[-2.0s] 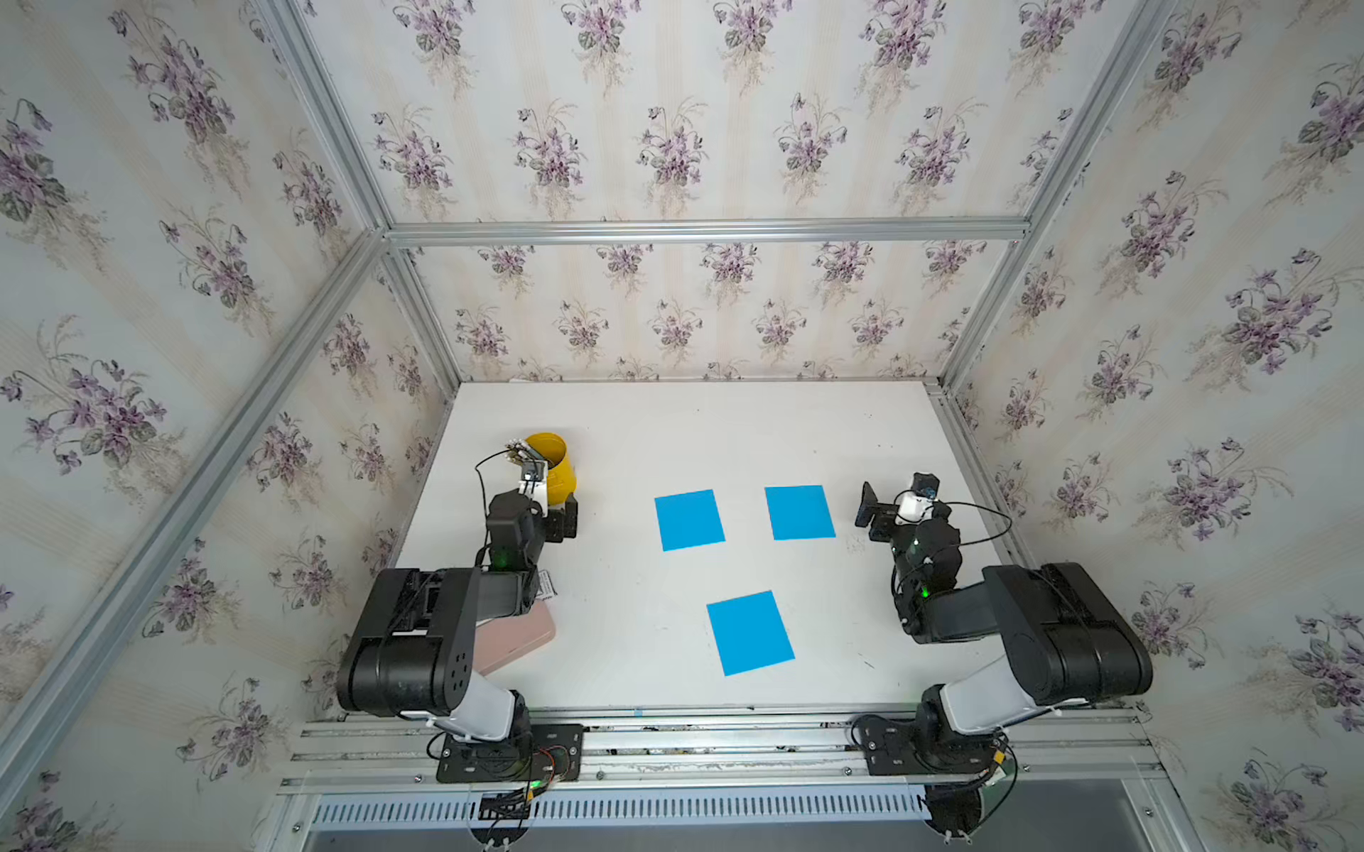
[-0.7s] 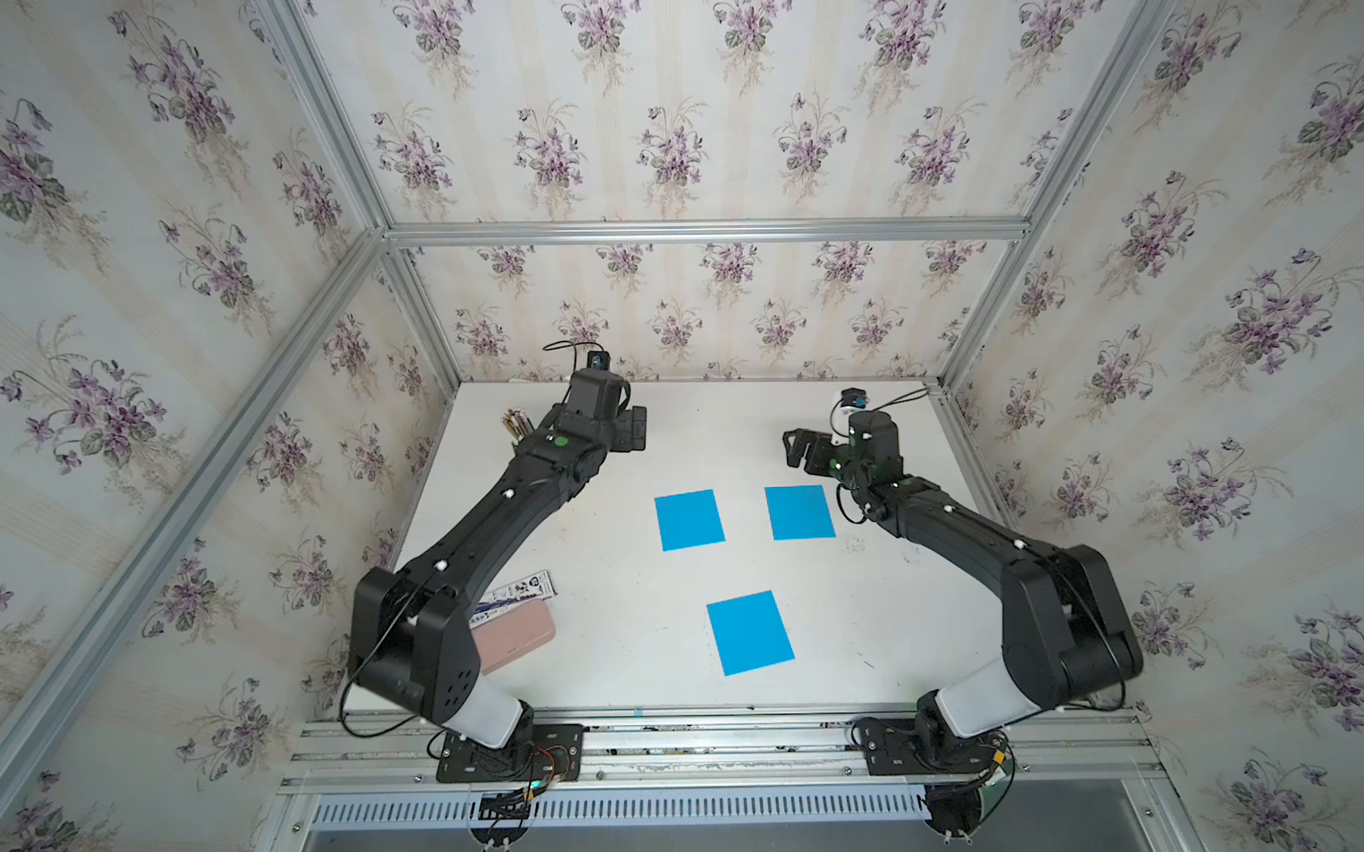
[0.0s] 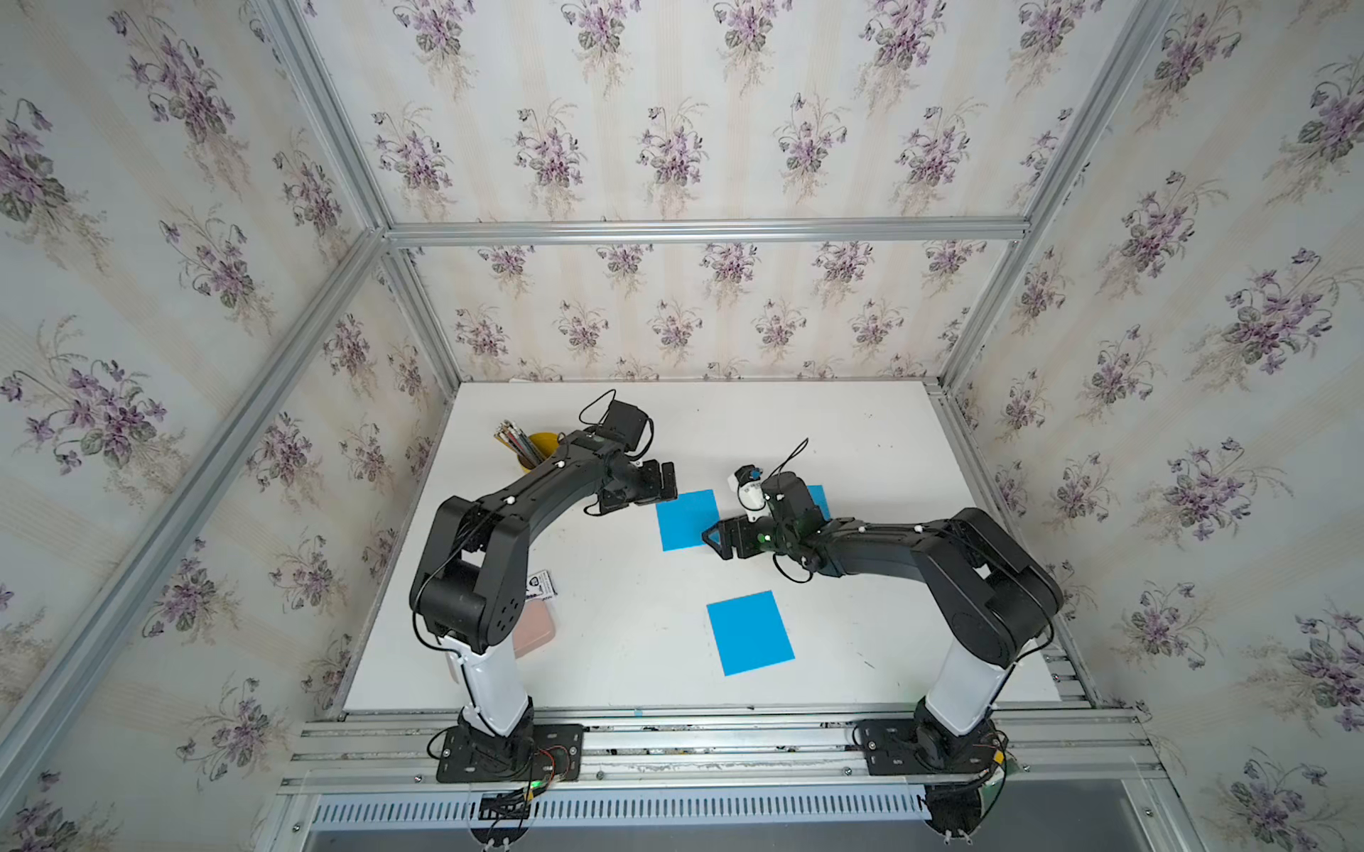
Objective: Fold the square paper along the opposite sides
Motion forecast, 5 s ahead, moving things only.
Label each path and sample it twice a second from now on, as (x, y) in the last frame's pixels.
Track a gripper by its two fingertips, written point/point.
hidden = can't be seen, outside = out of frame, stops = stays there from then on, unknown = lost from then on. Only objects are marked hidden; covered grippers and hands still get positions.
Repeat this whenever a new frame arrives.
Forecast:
blue square paper: (688, 520) (682, 520) (682, 518) (674, 524) (677, 464) (692, 434) (697, 415) stops
robot's left gripper: (629, 503)/(674, 494) (641, 521)/(684, 510) (657, 515)/(688, 507) (658, 516)/(670, 513) (667, 461)/(679, 457) (681, 432)/(693, 427) (671, 419)/(690, 408) (651, 414)/(670, 400) (675, 403)/(679, 397) (672, 417)/(677, 414) (673, 419)/(676, 419)
robot's right gripper: (704, 536)/(736, 526) (684, 543)/(713, 527) (665, 548)/(691, 530) (681, 534)/(711, 518) (720, 467)/(739, 472) (708, 441)/(708, 452) (717, 419)/(717, 419) (727, 404)/(727, 404) stops

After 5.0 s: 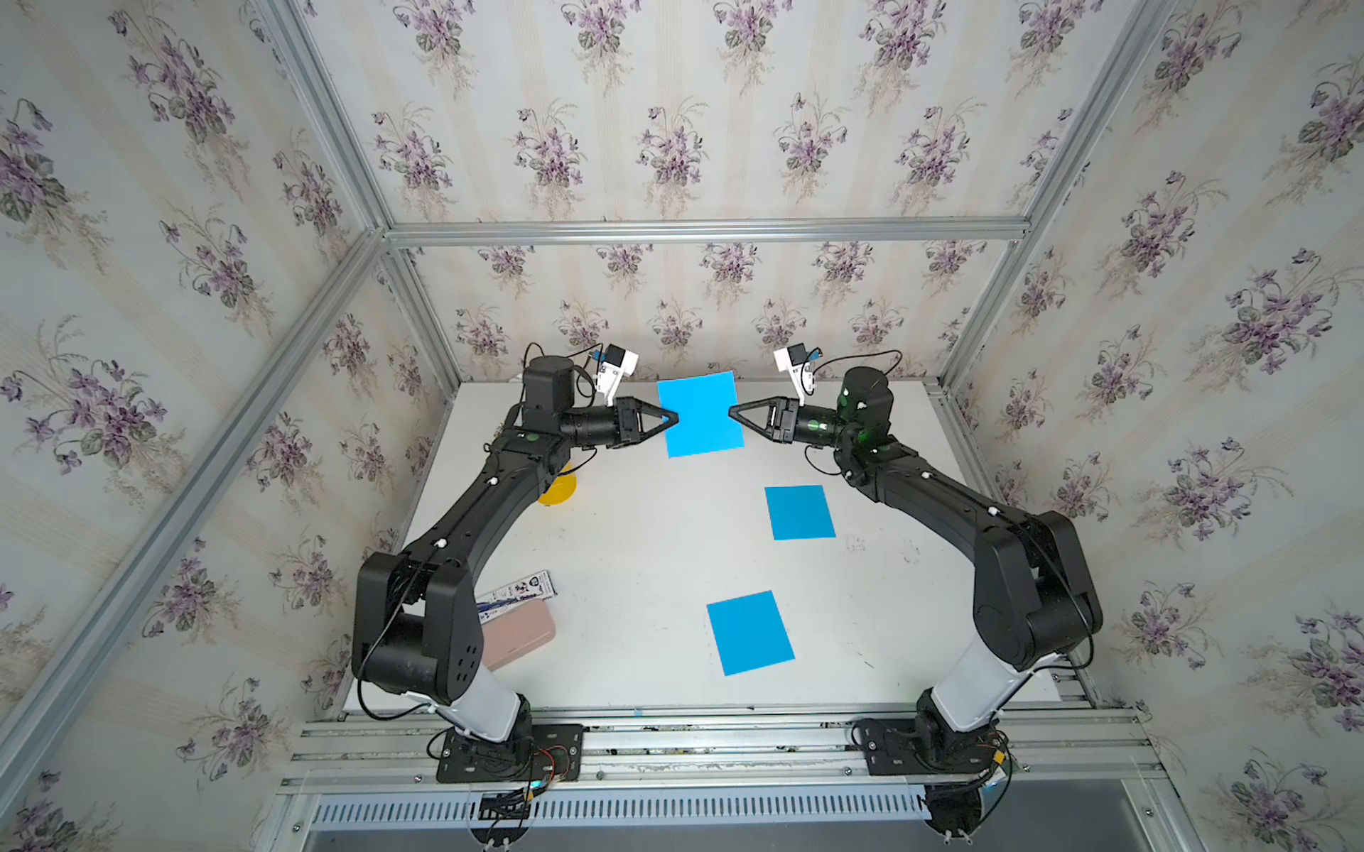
blue square paper: (699, 415) (701, 417) (720, 421) (725, 425) (715, 431) (702, 436) stops
robot's left gripper: (673, 419)/(676, 418) (675, 415)/(675, 415) (705, 421)/(705, 421) (698, 417)/(698, 417) (696, 423)/(696, 423) (695, 428)/(695, 428) (694, 429)/(696, 429) (693, 429)/(697, 431) (686, 418)/(692, 422) stops
robot's right gripper: (730, 411)/(730, 412) (735, 411)/(738, 411) (751, 400)/(774, 404) (749, 421)/(761, 421) (723, 428)/(726, 421) (708, 436)/(708, 425) stops

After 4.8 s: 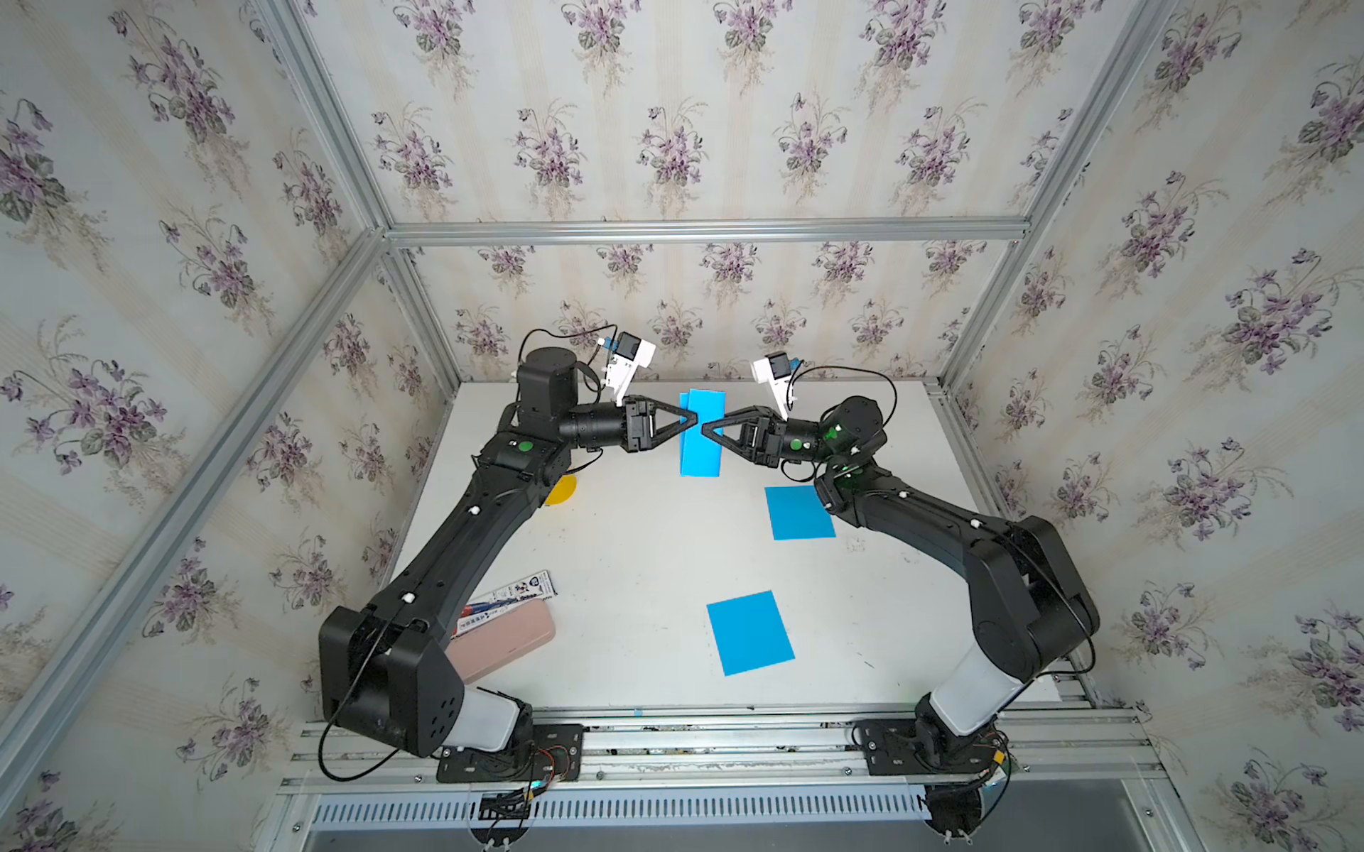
robot's right gripper: (703, 428)/(702, 425) (697, 431)/(696, 428) (690, 437)/(690, 433) (690, 436)/(691, 430) (695, 433)/(687, 427) (681, 444)/(673, 439) (683, 441)/(679, 438) (693, 445)/(689, 442) (701, 438)/(700, 437) (705, 440)/(699, 436) (688, 449)/(680, 444)

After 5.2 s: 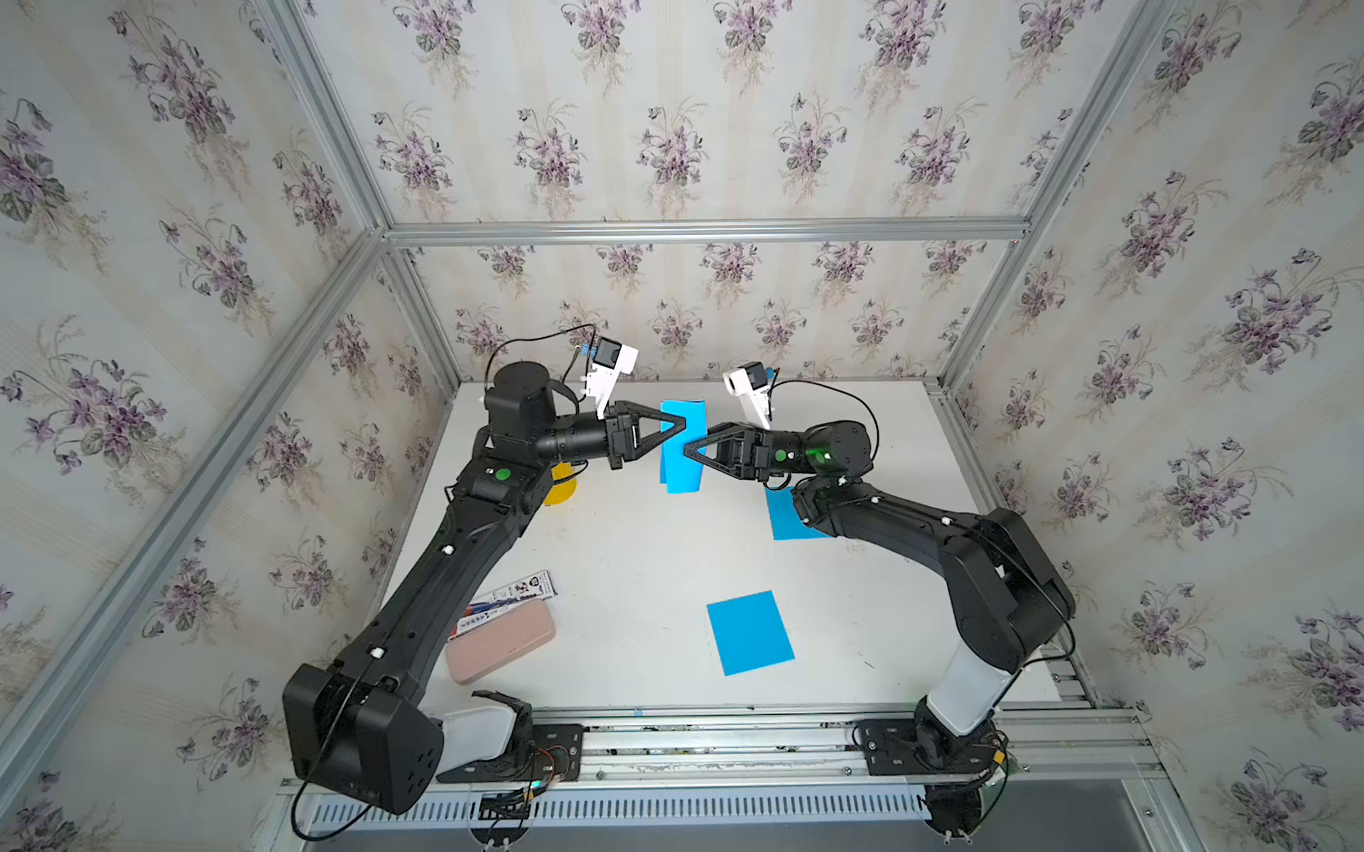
blue square paper: (682, 447) (690, 443) (699, 439) (699, 441) (679, 479) (665, 512) (683, 524) stops
robot's left gripper: (682, 422)/(683, 422) (685, 420)/(687, 422) (683, 427)/(690, 433) (690, 435)/(690, 435) (681, 457)/(681, 457) (669, 506)/(669, 506) (690, 514)/(690, 514) stops
robot's right gripper: (686, 449)/(679, 445) (687, 445)/(686, 444) (695, 442)/(694, 441) (696, 443)/(695, 443) (737, 453)/(735, 448) (733, 489)/(742, 481) (711, 545)/(720, 531) (699, 527)/(703, 523) (693, 527)/(694, 526) stops

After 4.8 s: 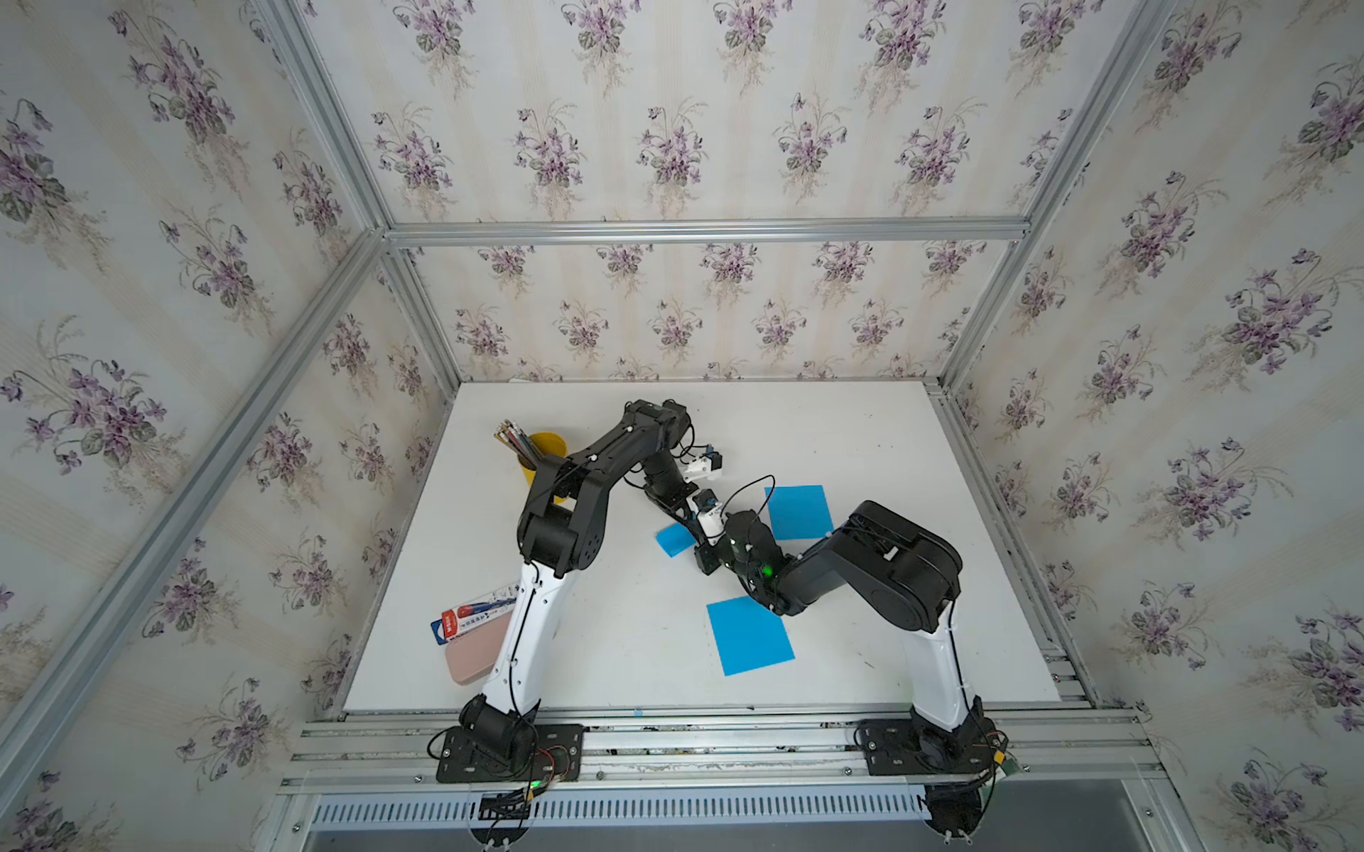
robot's right gripper: (688, 524)/(690, 524) (695, 534)/(696, 533) (684, 521)/(685, 520) (679, 536)/(680, 535) (672, 540)/(673, 539) (662, 539)/(663, 538) (654, 542)/(655, 541) (648, 548)/(649, 547) (693, 508)/(694, 507) stops

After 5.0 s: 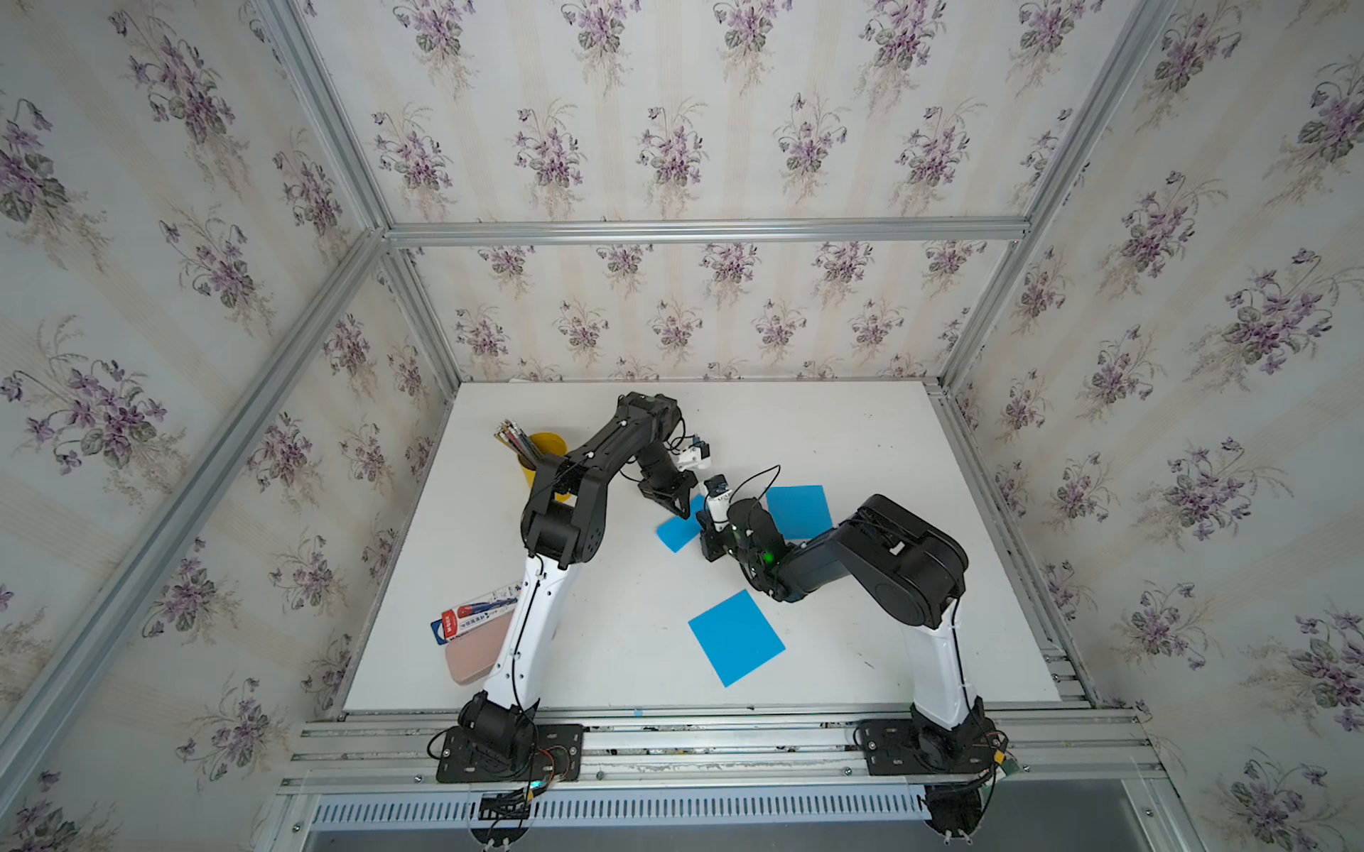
robot's right gripper: (698, 515)/(699, 514) (714, 509)/(715, 509) (732, 505)/(733, 505) (702, 517)/(703, 516) (699, 519)/(701, 518) (710, 531)/(711, 530) (703, 516)/(704, 516) (697, 520)/(699, 520) (721, 537)/(722, 536) (699, 515)/(700, 514) (691, 517)/(692, 516)

